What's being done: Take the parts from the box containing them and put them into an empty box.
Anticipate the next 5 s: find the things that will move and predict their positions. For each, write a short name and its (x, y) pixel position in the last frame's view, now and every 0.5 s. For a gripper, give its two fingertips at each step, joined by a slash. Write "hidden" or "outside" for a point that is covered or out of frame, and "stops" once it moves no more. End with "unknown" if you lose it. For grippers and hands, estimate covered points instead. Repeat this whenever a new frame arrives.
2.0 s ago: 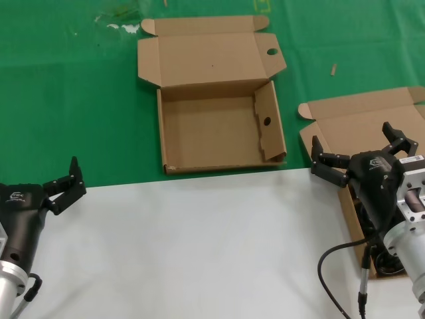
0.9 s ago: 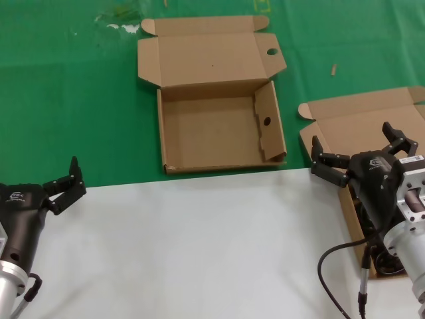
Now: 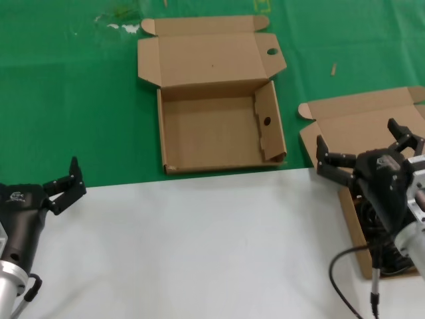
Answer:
coiled black power cable: (402, 211) (402, 211) (402, 211) (402, 211) (402, 210) (403, 207) (403, 200) (405, 189) (402, 171) (283, 133) (234, 118)
robot's right gripper: (321, 140)/(390, 123) (366, 199)/(424, 154) outside (424, 232)/outside (413, 224)/outside (408, 218)/(421, 168) (405, 210)/(414, 175) (407, 197)/(410, 184) (399, 178)/(402, 168) (283, 135)/(285, 124) (218, 125)/(217, 115)

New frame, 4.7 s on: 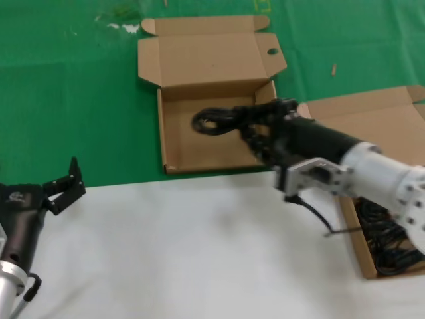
coiled black power cable: (236, 118) (232, 118) (229, 118) (221, 121) (212, 127) (203, 133) stops
robot's right gripper: (239, 125)/(239, 114) (225, 123)/(224, 114) (228, 123)/(227, 112) (230, 129)/(227, 107) (234, 141)/(229, 97) (238, 148)/(231, 92) (239, 150)/(232, 89) (239, 151)/(232, 89) (239, 151)/(232, 89) (233, 149)/(240, 85) (234, 144)/(263, 81)

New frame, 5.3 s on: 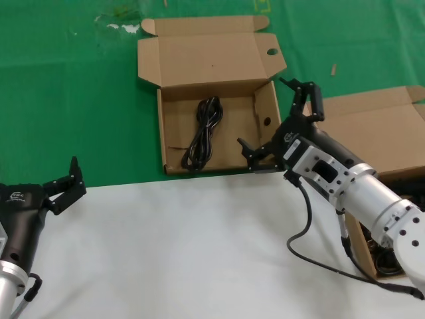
robot's right gripper: (241, 140)/(282, 82) (262, 136)/(319, 91) (295, 136)/(361, 110) (317, 139)/(386, 126) stops

